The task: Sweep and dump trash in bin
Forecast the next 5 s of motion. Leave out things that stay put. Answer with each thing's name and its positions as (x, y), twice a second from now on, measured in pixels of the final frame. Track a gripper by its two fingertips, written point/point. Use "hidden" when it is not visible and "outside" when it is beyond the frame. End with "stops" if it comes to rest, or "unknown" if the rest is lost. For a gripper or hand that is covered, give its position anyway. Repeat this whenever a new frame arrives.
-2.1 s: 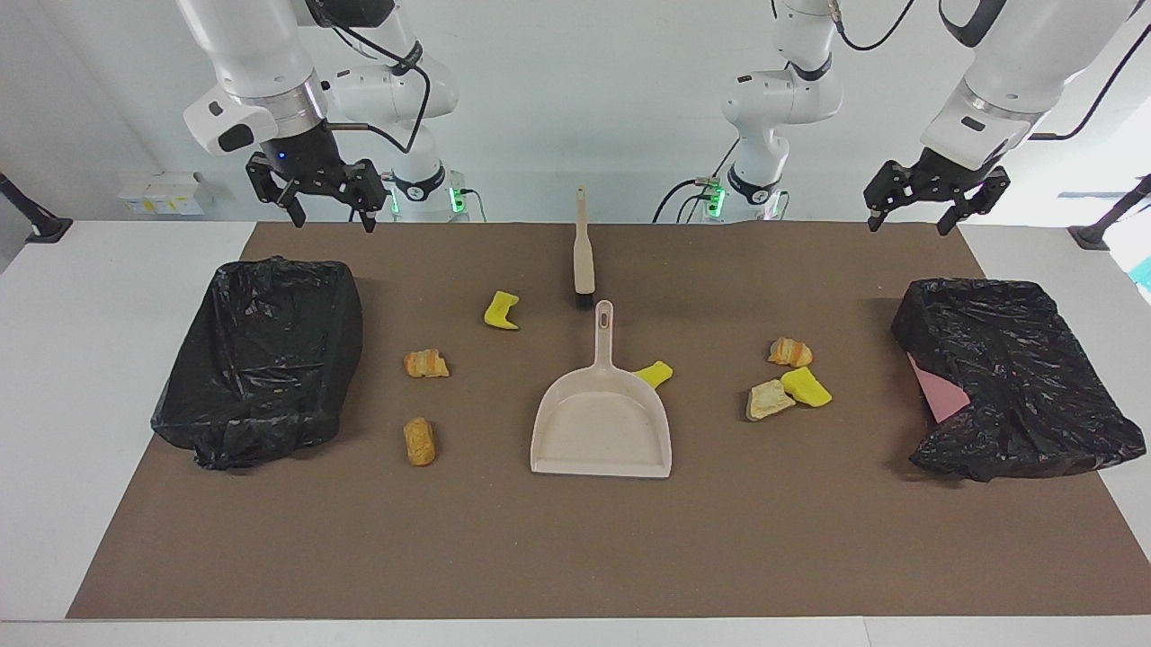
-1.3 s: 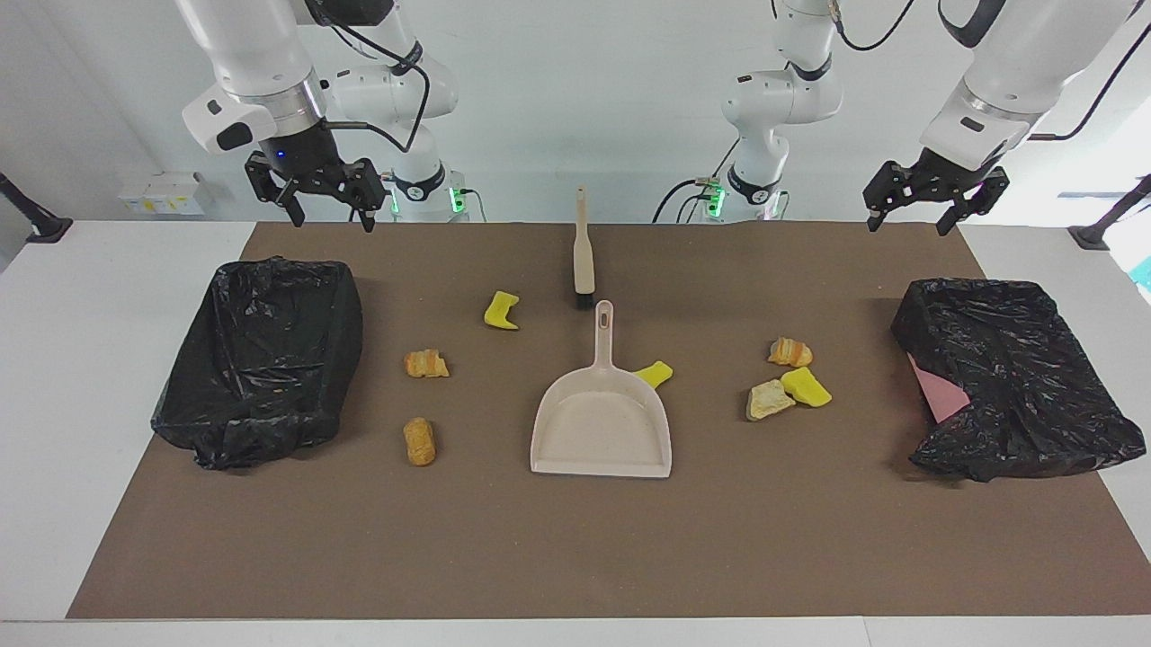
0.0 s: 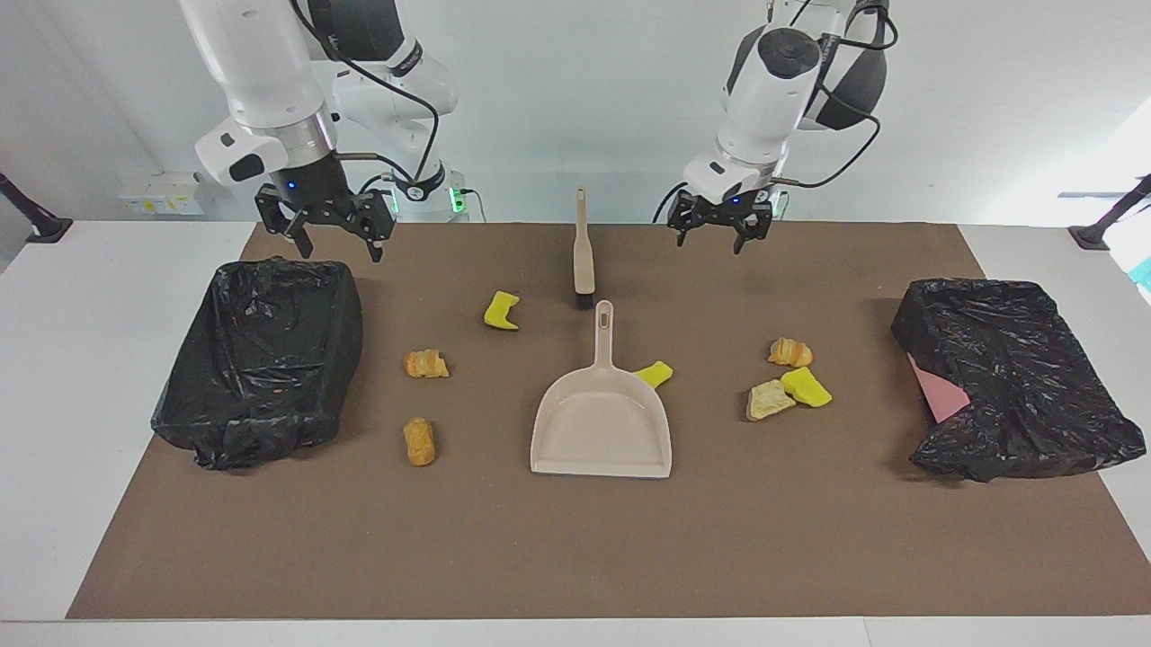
beige dustpan: (601, 415) (601, 415) (601, 415) (601, 415) (601, 415) (603, 416) (607, 418) (581, 408) (556, 387) (549, 365) (550, 369)
beige hand brush with black bristles: (583, 257) (583, 257) (583, 257) hidden hidden hidden hidden (647, 278) (703, 296) (783, 311) (819, 326)
robot's left gripper: (683, 245)/(735, 251) (602, 235)/(648, 241) (566, 215)/(607, 221) (557, 221)/(596, 228) (560, 226)/(595, 231) (576, 231)/(587, 232) (595, 240)/(607, 240) (619, 244)/(631, 243) (676, 266)/(688, 263) (759, 289)/(770, 284) (794, 299)/(806, 295)
robot's right gripper: (310, 252)/(374, 256) (409, 293)/(470, 294) (517, 322)/(572, 322) (567, 345)/(617, 344) (572, 348)/(620, 345) (577, 349)/(613, 347) (581, 353)/(597, 350) (515, 351)/(532, 345) (487, 343)/(499, 331) (472, 354)/(475, 339) (480, 369)/(481, 354)

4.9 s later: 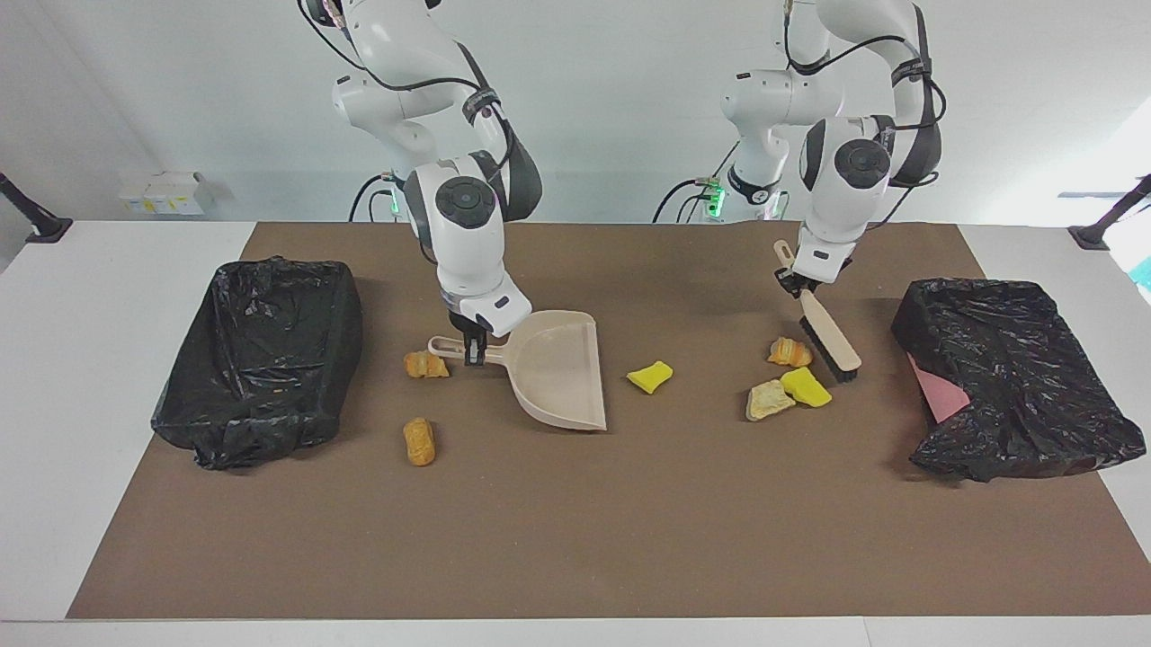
beige dustpan: (549, 368) (562, 375) (565, 376) (565, 376) (565, 376) (562, 377) (548, 384) (514, 384) (422, 364) (330, 340) (260, 313)
beige hand brush with black bristles: (822, 322) (799, 356) (747, 366) (670, 349) (616, 334) (635, 336) (652, 313) (624, 277) (616, 277) stops
small yellow sponge wedge: (651, 376) (651, 376) (651, 376) (609, 360) (566, 352) (555, 352) (543, 358) (512, 357) (426, 336) (336, 313) (266, 288)
yellow sponge piece with green backing: (806, 386) (790, 402) (733, 410) (644, 375) (573, 377) (557, 381) (544, 387) (509, 386) (418, 366) (325, 343) (256, 315)
small striped croissant: (789, 352) (765, 362) (718, 367) (640, 351) (590, 357) (581, 361) (570, 368) (539, 368) (455, 348) (366, 324) (296, 297)
pale bread chunk: (768, 401) (754, 405) (698, 417) (626, 407) (587, 406) (579, 406) (566, 414) (530, 415) (438, 393) (346, 369) (278, 338)
robot's left gripper: (796, 296)/(808, 292) (774, 329)/(786, 327) (730, 339)/(742, 338) (655, 321)/(667, 323) (595, 302)/(607, 304) (629, 308)/(641, 309) (633, 283)/(645, 282) (604, 248)/(615, 247) (595, 253)/(613, 252) (618, 279)/(662, 278) (689, 311)/(737, 312)
robot's right gripper: (477, 367)/(478, 352) (496, 380)/(496, 365) (496, 380)/(496, 366) (496, 380)/(496, 366) (496, 380)/(496, 366) (496, 380)/(495, 366) (477, 386)/(478, 371) (449, 382)/(452, 367) (356, 357)/(361, 342) (238, 336)/(245, 321) (160, 309)/(167, 295)

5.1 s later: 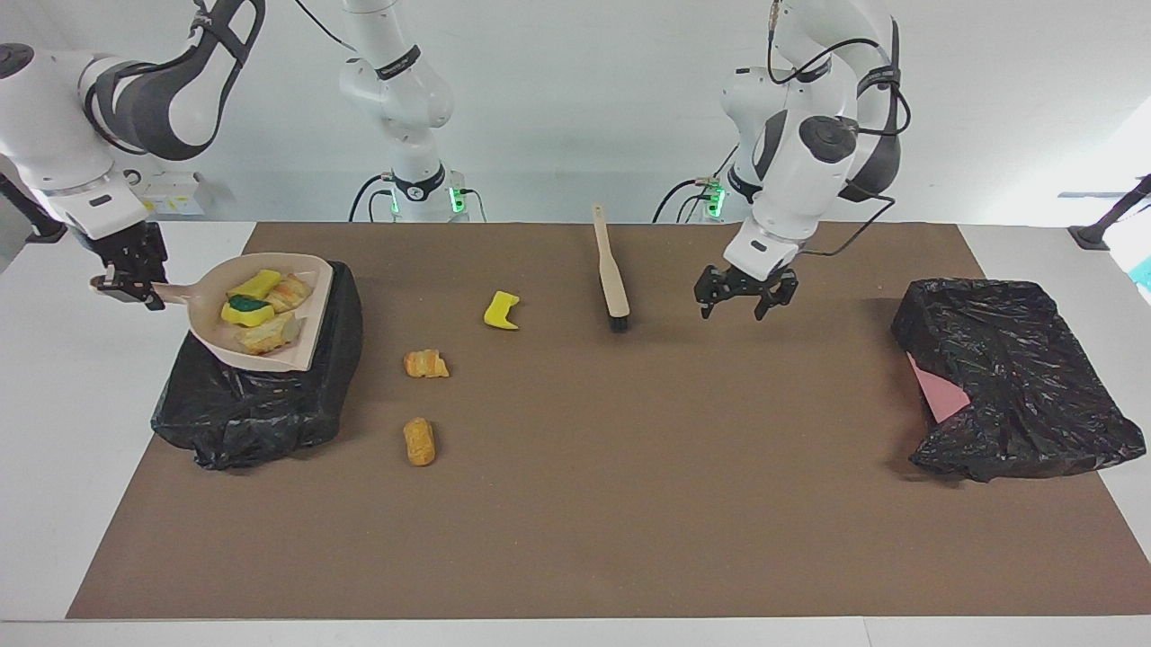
beige dustpan: (250, 309) (231, 309) (227, 307) (216, 306) (212, 297) (202, 291) (192, 285) (188, 282) (180, 276) (183, 276) (211, 288)
small yellow sponge wedge: (255, 284) (241, 284) (243, 284) (241, 286) (251, 279) (254, 283) (272, 299) (271, 305) stops
yellow sponge piece with green backing: (246, 311) (230, 309) (232, 309) (220, 311) (238, 311) (239, 317) (230, 313) (231, 314) (243, 329) (248, 343) (248, 343)
small striped croissant: (286, 293) (272, 295) (273, 298) (289, 303) (315, 312) stops
pale bread chunk: (268, 332) (254, 334) (254, 340) (247, 343) (280, 338) (277, 383) stops
robot's left gripper: (703, 315)/(752, 316) (787, 313)/(841, 318) (845, 274)/(905, 278) (874, 243)/(936, 245) stops
robot's right gripper: (158, 308)/(165, 294) (140, 302)/(145, 288) (137, 294)/(141, 279) (125, 289)/(130, 273) (126, 268)/(131, 252) (117, 251)/(123, 236) (112, 243)/(117, 228) (105, 241)/(110, 225) (96, 233)/(100, 216) (98, 229)/(102, 212) (111, 235)/(119, 220)

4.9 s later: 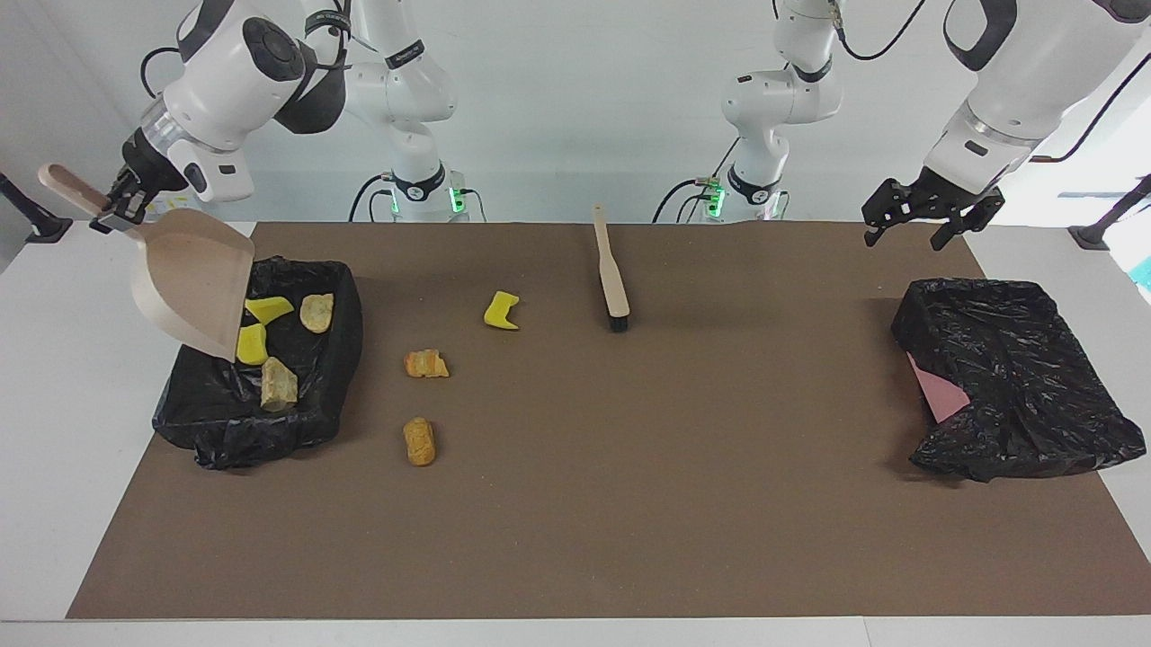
beige dustpan: (187, 277) (272, 317) (399, 363) (490, 408) (545, 428) (602, 445) (630, 448) stops
robot's left gripper: (872, 242)/(934, 245) (872, 241)/(934, 244) (868, 240)/(929, 243) (864, 238)/(925, 241) (862, 236)/(923, 239) (859, 234)/(919, 238) (856, 234)/(916, 238) (851, 235)/(911, 240) (845, 255)/(905, 261) (796, 311)/(854, 318) (699, 355)/(753, 359)
robot's right gripper: (98, 227)/(105, 212) (182, 265)/(194, 252) (333, 294)/(350, 285) (439, 331)/(457, 324) (519, 347)/(538, 344) (591, 368)/(609, 367) (621, 376)/(638, 376) (620, 378)/(639, 378) (603, 369)/(643, 370) (569, 292)/(620, 290) (566, 241)/(610, 234)

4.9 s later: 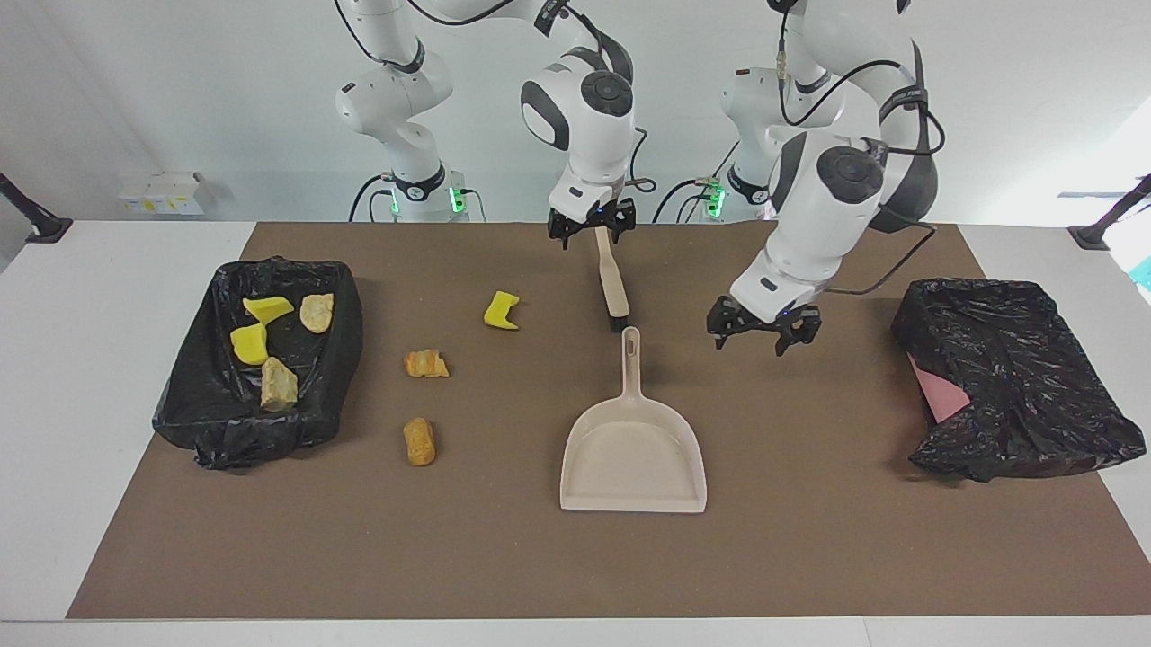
beige dustpan: (633, 449) (633, 449) (634, 449) (635, 449) (636, 449) (648, 452) (665, 428) (685, 389) (687, 352) (674, 323) (652, 311)
beige hand brush with black bristles: (611, 277) (611, 277) (611, 277) (612, 276) (613, 270) (609, 274) (570, 273) (511, 271) (475, 269) (481, 277) (505, 288)
robot's left gripper: (724, 345)/(780, 351) (643, 361)/(695, 363) (609, 366)/(656, 368) (624, 372)/(640, 372) (615, 374)/(647, 375) (628, 377)/(644, 377) (678, 359)/(695, 362) (712, 320)/(728, 328) (735, 289)/(748, 299) (736, 275)/(746, 287) (716, 271)/(722, 283)
robot's right gripper: (566, 248)/(612, 243) (573, 233)/(615, 225) (580, 233)/(619, 224) (581, 235)/(617, 226) (592, 236)/(603, 233) (590, 236)/(602, 233) (566, 230)/(579, 229) (514, 215)/(527, 218) (485, 219)/(497, 224) (503, 230)/(514, 235) (523, 244)/(534, 249)

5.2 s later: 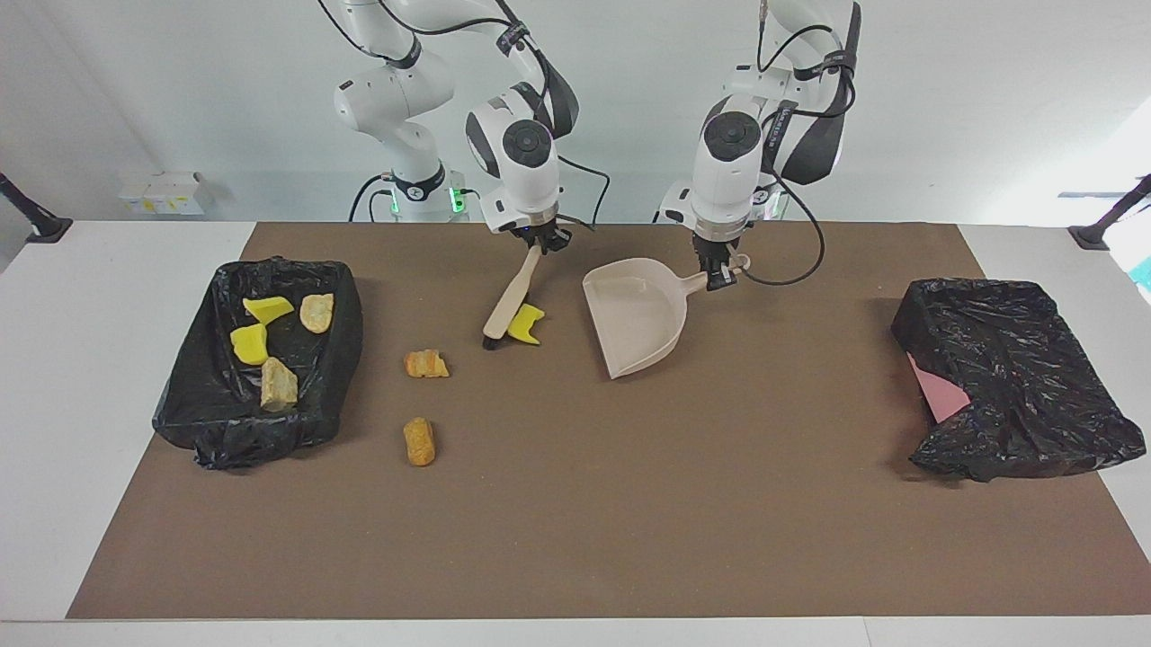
beige dustpan: (640, 309) (627, 318) (616, 326) (619, 335) (623, 347) (615, 351) stops
beige hand brush with black bristles: (514, 291) (534, 293) (559, 285) (556, 294) (500, 327) (423, 373) (390, 406) (400, 420) (461, 403) (522, 368) (565, 337)
L-shaped yellow sponge piece: (525, 323) (553, 321) (585, 317) (603, 323) (603, 333) (596, 336) (592, 335) (592, 333) stops
golden-brown oblong nugget: (419, 440) (419, 440) (419, 440) (419, 440) (419, 440) (419, 440) (422, 439) (428, 437) (488, 413) (552, 382) (600, 359)
robot's left gripper: (706, 277)/(712, 289) (690, 292)/(695, 304) (677, 302)/(681, 314) (683, 310)/(688, 323) (691, 321)/(696, 334) (685, 323)/(690, 336) (674, 319)/(681, 331) stops
robot's right gripper: (533, 247)/(545, 251) (539, 247)/(551, 248) (554, 239)/(566, 238) (555, 236)/(569, 235) (494, 274)/(508, 273) (405, 324)/(421, 322) (360, 353)/(376, 350) (372, 366)/(388, 363) (430, 358)/(444, 353) (498, 311)/(510, 306) (534, 290)/(546, 285)

